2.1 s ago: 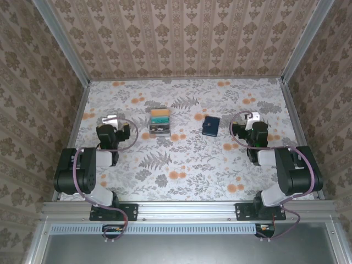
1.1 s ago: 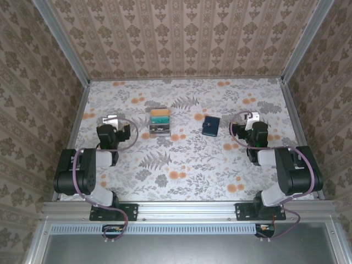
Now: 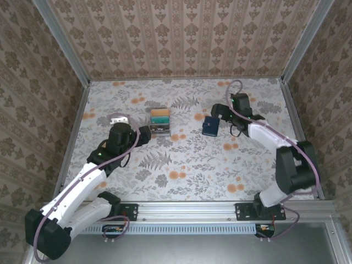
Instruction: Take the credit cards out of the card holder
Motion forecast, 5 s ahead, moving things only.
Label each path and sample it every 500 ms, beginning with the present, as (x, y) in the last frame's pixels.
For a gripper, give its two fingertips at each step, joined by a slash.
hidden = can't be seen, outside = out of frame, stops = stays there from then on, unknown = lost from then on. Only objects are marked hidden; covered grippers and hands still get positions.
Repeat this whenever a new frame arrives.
dark blue card holder: (211, 126) (211, 126) (211, 127) hidden hidden hidden hidden (196, 139) (194, 144) (190, 156) (189, 156)
robot's left gripper: (125, 133)/(145, 129) (132, 138)/(152, 136) (134, 139)/(154, 137) (134, 141)/(153, 139) (134, 145)/(154, 142) (138, 148)/(157, 146) (139, 148)/(158, 146) (138, 148)/(158, 147) (144, 147)/(162, 146) (172, 150)/(172, 150) (182, 153)/(182, 153)
robot's right gripper: (215, 110)/(232, 115) (198, 113)/(214, 115) (197, 114)/(213, 114) (194, 139)/(211, 139) (186, 154)/(203, 149) (194, 137)/(203, 132) (196, 139)/(205, 134) (198, 136)/(200, 135) (197, 140)/(197, 140) (192, 154)/(192, 154) (191, 154)/(191, 154)

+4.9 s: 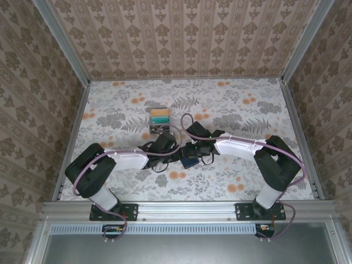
dark blue card holder: (189, 157) (190, 154) (191, 151) (184, 152) (189, 153) (193, 153) (196, 154) (197, 153) (197, 153) (198, 153) (201, 153)
robot's left gripper: (181, 154)/(181, 154) (182, 152)/(184, 151) (157, 140)/(175, 137) (136, 145)/(153, 139) (141, 148)/(158, 144) (157, 153)/(171, 152) (176, 154)/(184, 154) (182, 154)/(190, 154) (187, 153)/(196, 153) (188, 152)/(203, 153) (192, 151)/(205, 152)
robot's right gripper: (190, 153)/(190, 153) (196, 148)/(196, 148) (195, 145)/(195, 145) (184, 142)/(185, 142) (205, 144)/(205, 144) (213, 154)/(214, 154) (213, 156)/(213, 156) (212, 155)/(212, 155) (212, 155)/(212, 155) (212, 155)/(213, 156) (215, 152)/(220, 153)

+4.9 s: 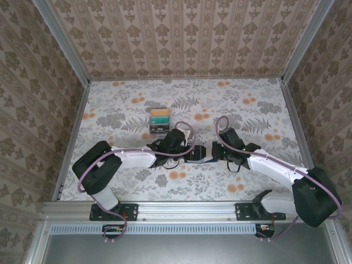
robot's right gripper: (214, 151)/(220, 152) (218, 157)/(218, 157) (217, 157)/(218, 157) (217, 157)/(217, 157) (217, 157)/(217, 157) (217, 154)/(221, 155) (218, 158)/(221, 158) stops

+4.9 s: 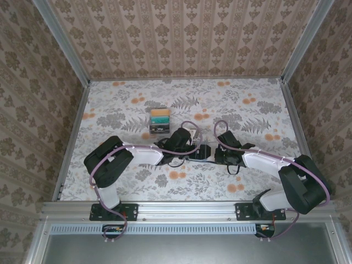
robot's left gripper: (196, 151)/(210, 152) (200, 152)/(212, 153) (189, 147)/(203, 148) (190, 150)/(203, 151) (194, 150)/(207, 150) (199, 152)/(212, 153) (198, 153)/(210, 154) (192, 145)/(206, 148) (182, 146)/(194, 147) (185, 148)/(187, 148) (186, 150)/(188, 150)
robot's right gripper: (217, 158)/(219, 159) (217, 158)/(219, 159) (216, 158)/(218, 158) (216, 158)/(218, 158) (216, 158)/(218, 158) (214, 157)/(218, 158) (220, 149)/(229, 151) (219, 150)/(229, 152) (209, 146)/(214, 147) (203, 149)/(207, 150) (201, 150)/(204, 151)

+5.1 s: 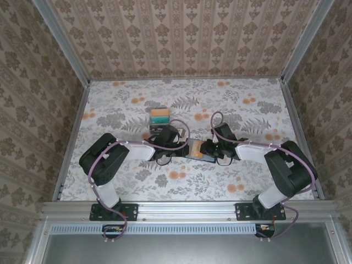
orange credit card: (197, 149) (197, 149) (206, 147) (215, 145) (209, 140) (203, 138) (200, 136) (200, 136) (199, 136) (188, 134) (171, 129)
robot's left gripper: (186, 150)/(188, 150) (186, 150)/(188, 150) (186, 150)/(188, 150) (185, 144)/(190, 145) (186, 137)/(190, 136) (191, 135)/(194, 135) (191, 137)/(193, 136) (193, 138)/(195, 137) (194, 137)/(195, 137) (191, 140)/(191, 140) (167, 132)/(167, 132)
robot's right gripper: (201, 150)/(204, 151) (203, 150)/(203, 150) (212, 151)/(212, 151) (218, 147)/(219, 147) (212, 142)/(212, 142) (206, 138)/(206, 138) (206, 138)/(206, 138) (205, 138)/(205, 138) (204, 138)/(205, 138) (203, 140)/(213, 141) (203, 143)/(215, 142)

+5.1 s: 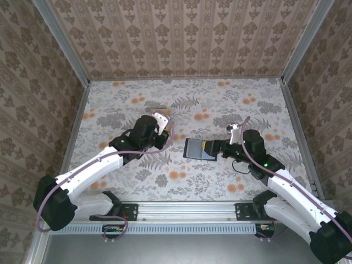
orange credit card: (168, 128) hidden hidden hidden hidden hidden hidden (159, 110) hidden (159, 110) (159, 110)
robot's left gripper: (165, 131)/(165, 131) (158, 124)/(158, 125) (155, 113)/(155, 113) (159, 115)/(159, 115) (159, 113)/(159, 113) (158, 115)/(158, 115) (155, 105)/(156, 109) (149, 92)/(156, 100) (157, 114)/(166, 116) (183, 142)/(190, 143) (187, 145)/(193, 145)
robot's right gripper: (203, 143)/(216, 142) (206, 145)/(218, 143) (206, 146)/(219, 144) (206, 146)/(219, 144) (206, 146)/(219, 144) (206, 146)/(219, 144) (206, 146)/(219, 145) (206, 146)/(220, 145) (213, 149)/(221, 150) (214, 153)/(219, 154) (214, 153)/(218, 154)

